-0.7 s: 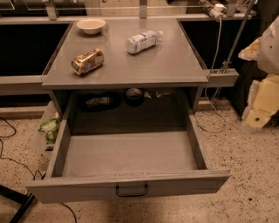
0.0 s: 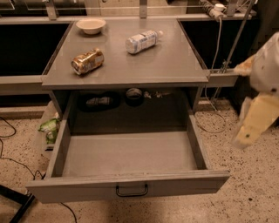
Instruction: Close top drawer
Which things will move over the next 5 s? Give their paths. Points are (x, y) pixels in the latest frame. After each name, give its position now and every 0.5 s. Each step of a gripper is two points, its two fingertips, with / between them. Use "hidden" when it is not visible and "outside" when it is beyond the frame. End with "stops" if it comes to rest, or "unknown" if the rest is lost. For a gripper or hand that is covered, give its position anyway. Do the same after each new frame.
grey top drawer with black handle: (129, 144) (129, 144) (129, 144) (129, 144) (129, 144) (129, 144) (129, 144) (129, 144) (129, 144) (129, 129) (129, 129)
robot gripper with yellow fingers: (234, 70)/(237, 146) (223, 93)/(225, 168) (213, 115)/(214, 190) (203, 135)/(204, 208) (196, 152)/(200, 217) (189, 166)/(195, 221) (182, 174)/(190, 221) (176, 181)/(185, 221) (169, 186)/(179, 221) (165, 170)/(177, 221) (163, 164)/(173, 221)

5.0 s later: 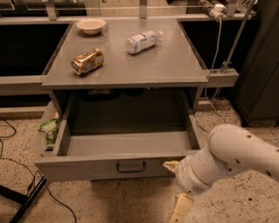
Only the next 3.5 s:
grey top drawer with black handle: (129, 129) (129, 123) (129, 117) (129, 111) (128, 104) (128, 99) (128, 97) (128, 95)
robot gripper with yellow fingers: (163, 164)/(173, 221) (157, 158)/(167, 214) (152, 152)/(161, 206) (146, 144)/(155, 194) (142, 132)/(149, 178) (139, 125)/(145, 167) (140, 120)/(145, 162) (141, 115)/(146, 156)

